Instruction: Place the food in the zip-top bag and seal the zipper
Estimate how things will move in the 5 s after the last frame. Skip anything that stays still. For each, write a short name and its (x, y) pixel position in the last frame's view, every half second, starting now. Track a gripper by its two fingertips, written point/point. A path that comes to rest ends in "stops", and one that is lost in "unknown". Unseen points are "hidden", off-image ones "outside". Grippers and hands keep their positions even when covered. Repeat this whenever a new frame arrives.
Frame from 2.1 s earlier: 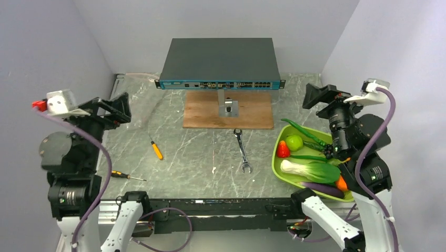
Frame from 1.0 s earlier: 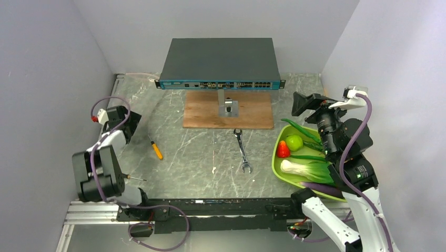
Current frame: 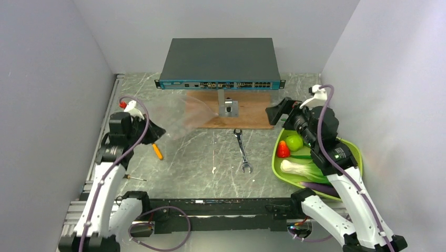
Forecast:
clear zip-top bag: (183, 117) (186, 135) (188, 145) (188, 146) (187, 147) (178, 151) (174, 158) (173, 163) stops
robot's left gripper: (164, 131)/(164, 131) (150, 156)/(158, 153) (162, 147)/(175, 143) (187, 166)/(203, 167) (177, 169)/(193, 170) (175, 172)/(191, 171) (187, 154)/(203, 153) (185, 147)/(202, 148) (187, 152)/(202, 154) (196, 153)/(196, 153) (192, 156)/(192, 156)
robot's right gripper: (267, 108)/(287, 111) (246, 139)/(260, 141) (230, 154)/(241, 157) (222, 148)/(232, 148) (212, 141)/(219, 142) (207, 149)/(207, 149) (201, 161)/(201, 161) (198, 166)/(199, 166) (198, 167)/(198, 166) (198, 166)/(198, 166) (212, 156)/(228, 153)

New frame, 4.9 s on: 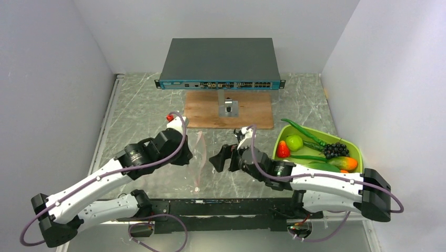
clear zip-top bag: (174, 163) (180, 162) (181, 166) (183, 163) (183, 163) (185, 165) (183, 163) stops
robot's left gripper: (191, 155)/(191, 155) (198, 156)/(198, 156) (190, 158)/(199, 160) (192, 154)/(194, 154) (193, 153)/(201, 155) (200, 160)/(203, 161) (187, 157)/(187, 157) (186, 157)/(186, 157) (190, 154)/(190, 154) (192, 157)/(192, 157) (193, 157)/(193, 157)
robot's right gripper: (210, 158)/(227, 154) (205, 159)/(209, 159) (204, 159)/(204, 159) (212, 157)/(212, 157) (209, 158)/(209, 158) (210, 157)/(210, 157) (226, 156)/(226, 156) (221, 159)/(235, 154) (268, 136)/(290, 142) (282, 140)/(298, 152) (281, 146)/(290, 154)

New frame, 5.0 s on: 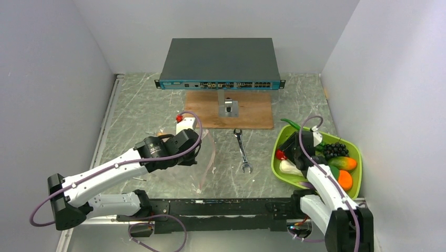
red pear-shaped fruit: (282, 152) (278, 143) (245, 156) (215, 162) (207, 155) (199, 158) (175, 162) (169, 164) stops
robot's right gripper: (281, 146)/(290, 154) (288, 138)/(293, 143) (244, 149)/(247, 146) (212, 161)/(217, 159) (207, 144)/(213, 145) (206, 148)/(216, 147) (213, 148)/(224, 144) (244, 144)/(260, 142) (281, 135)/(295, 145) (289, 135)/(302, 150) (291, 134)/(303, 149)

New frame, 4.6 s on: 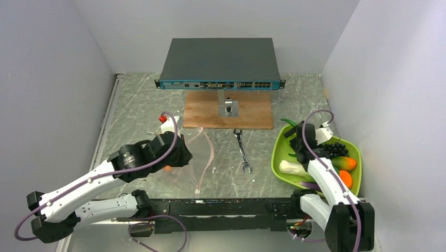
green apple: hidden hidden hidden (265, 140) (226, 163) (207, 150) (201, 160) (187, 164) (176, 167) stops
green cucumber: (325, 150) hidden hidden hidden (316, 148) (316, 148) (316, 148) (316, 148) (316, 148) hidden (316, 148)
robot's right gripper: (290, 134)/(302, 149) (292, 135)/(302, 148) (287, 132)/(298, 143) (260, 137)/(271, 141) (221, 170)/(228, 158) (200, 157)/(213, 145) (201, 157)/(218, 146) (218, 146)/(238, 138) (267, 136)/(287, 143) (295, 128)/(307, 145) (305, 125)/(309, 141)

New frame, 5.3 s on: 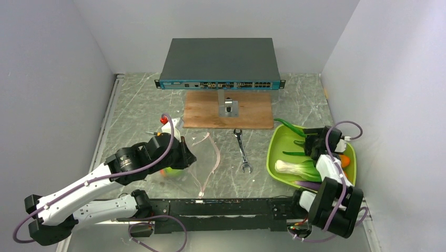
clear zip-top bag: (188, 164) (187, 164) (187, 164) (187, 164) (186, 163) (183, 162) (180, 161) (179, 161) (179, 161) (179, 159) (178, 157)
large green chili pepper: (298, 132) (297, 133) (295, 134) (291, 134) (249, 149) (210, 157) (186, 146) (183, 139) (181, 132) (182, 148) (185, 168)
orange fruit: (339, 178) (340, 173) (341, 168) (341, 168) (341, 168) (341, 168) (341, 168) hidden hidden hidden hidden
green-orange mango: (336, 161) (336, 156) (337, 152) stops
robot's left gripper: (195, 158)/(195, 158) (194, 158)/(194, 158) (193, 158)/(193, 158) (193, 158)/(193, 158) (189, 156)/(189, 156) (187, 155)/(187, 155) (184, 156)/(184, 156) (181, 157)/(181, 157) (180, 155)/(180, 155) (178, 154)/(178, 154) (176, 152)/(176, 152)
robot's right gripper: (305, 130)/(305, 143) (302, 133)/(302, 140) (300, 135)/(300, 135) (296, 131)/(296, 132) (250, 141)/(251, 141) (205, 158)/(205, 157) (182, 149)/(182, 148) (184, 140)/(184, 139) (177, 135)/(177, 133) (176, 133)/(177, 126) (183, 150)/(190, 122)

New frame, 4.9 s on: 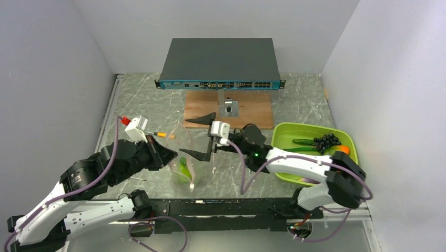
green cucumber: (316, 143) (316, 143) (316, 143) (316, 143) (316, 142) (315, 139) (314, 141) hidden hidden (299, 119) (297, 86)
dark grape bunch: (327, 142) (327, 142) (327, 142) (327, 142) hidden hidden hidden hidden hidden hidden (317, 141)
thin dark green chili: (302, 150) (302, 150) (302, 150) (302, 150) (301, 147) (300, 142) (294, 147) stops
robot's left gripper: (176, 153)/(176, 153) (179, 152)/(179, 152) (184, 151)/(184, 151) (186, 151)/(186, 151) stops
robot's right gripper: (179, 149)/(184, 121) (208, 136)/(222, 117) (261, 136)/(282, 138) (290, 127)/(303, 142) (303, 132)/(310, 148) (301, 135)/(305, 144) (294, 142)/(297, 149) (289, 145)/(291, 148) (279, 144)/(280, 147) (282, 135)/(284, 138) (267, 114)/(269, 114)

